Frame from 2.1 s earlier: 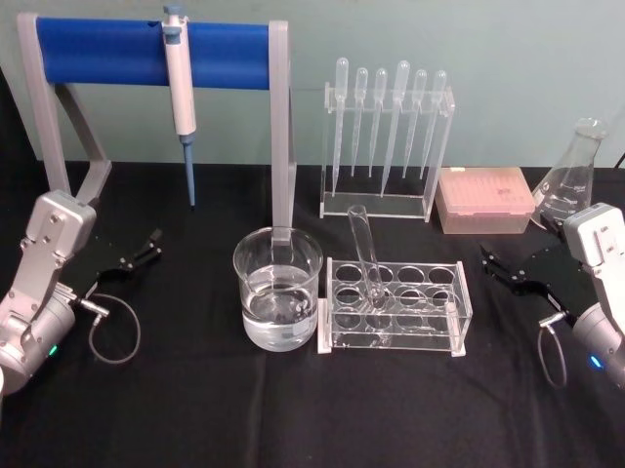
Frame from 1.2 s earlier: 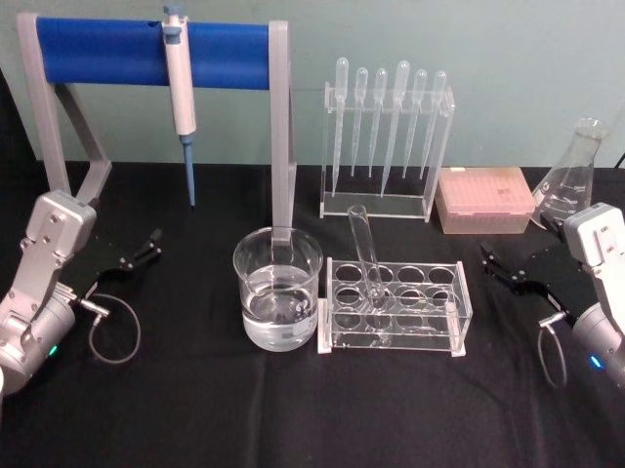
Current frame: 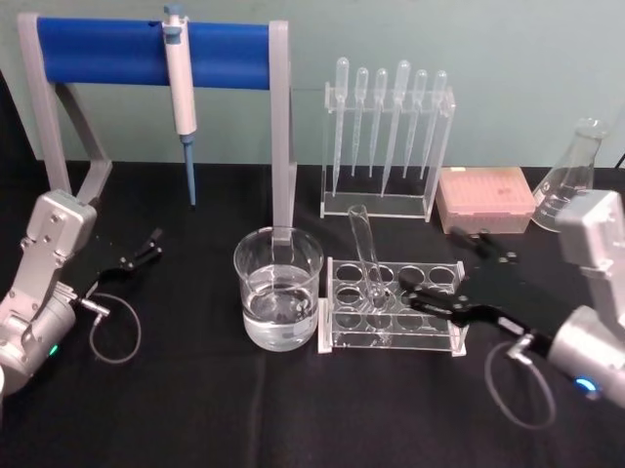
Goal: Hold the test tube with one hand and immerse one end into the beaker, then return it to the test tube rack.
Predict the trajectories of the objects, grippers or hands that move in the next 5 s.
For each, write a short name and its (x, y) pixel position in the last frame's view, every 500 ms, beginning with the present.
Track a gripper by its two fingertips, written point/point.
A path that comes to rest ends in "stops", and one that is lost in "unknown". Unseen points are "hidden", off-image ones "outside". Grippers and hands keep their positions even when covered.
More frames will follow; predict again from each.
glass test tube: (370, 275) (370, 275) (370, 275) (372, 273) (379, 251) (387, 224) (390, 213) stops
robot's right gripper: (407, 283)/(454, 239) (345, 277)/(388, 229) (333, 263)/(370, 223) (346, 254)/(363, 236) (366, 210)/(378, 200) (375, 186)/(387, 177) stops

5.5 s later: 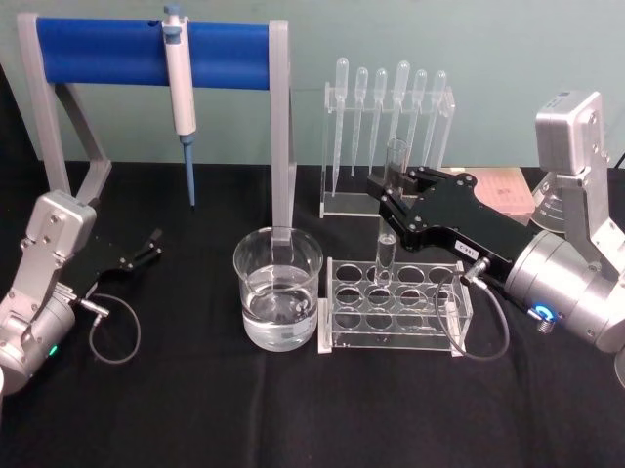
glass test tube: (390, 214) (390, 214) (390, 214) (390, 214) (369, 199) (331, 208) (292, 238) (277, 253) (279, 258) stops
robot's right gripper: (373, 188)/(385, 178) (373, 188)/(385, 178) (373, 188)/(385, 178) (373, 188)/(385, 178) (363, 182)/(376, 172) (275, 150)/(287, 139) (255, 211)/(266, 200) (260, 237)/(271, 227) stops

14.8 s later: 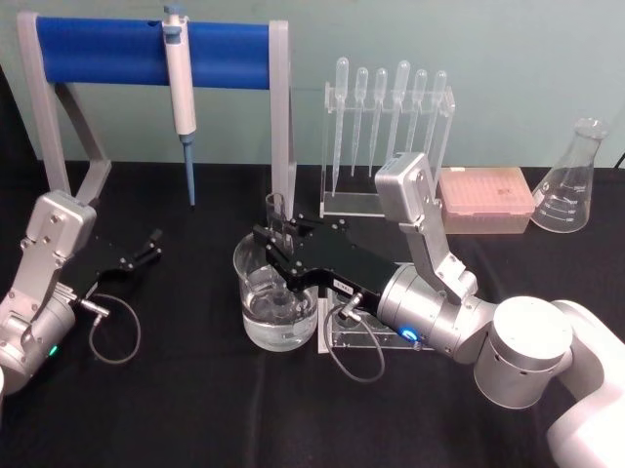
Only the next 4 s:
glass test tube: (279, 259) (277, 247) (302, 143) (339, 182) (376, 220) (378, 248) (373, 269) (371, 274) (371, 274)
robot's right gripper: (260, 237)/(271, 226) (258, 221)/(269, 210) (284, 113)/(297, 102) (362, 153)/(375, 143) (369, 198)/(381, 189) (361, 224)/(373, 215) (351, 245)/(365, 233) (371, 275)/(407, 242) (477, 243)/(537, 217)

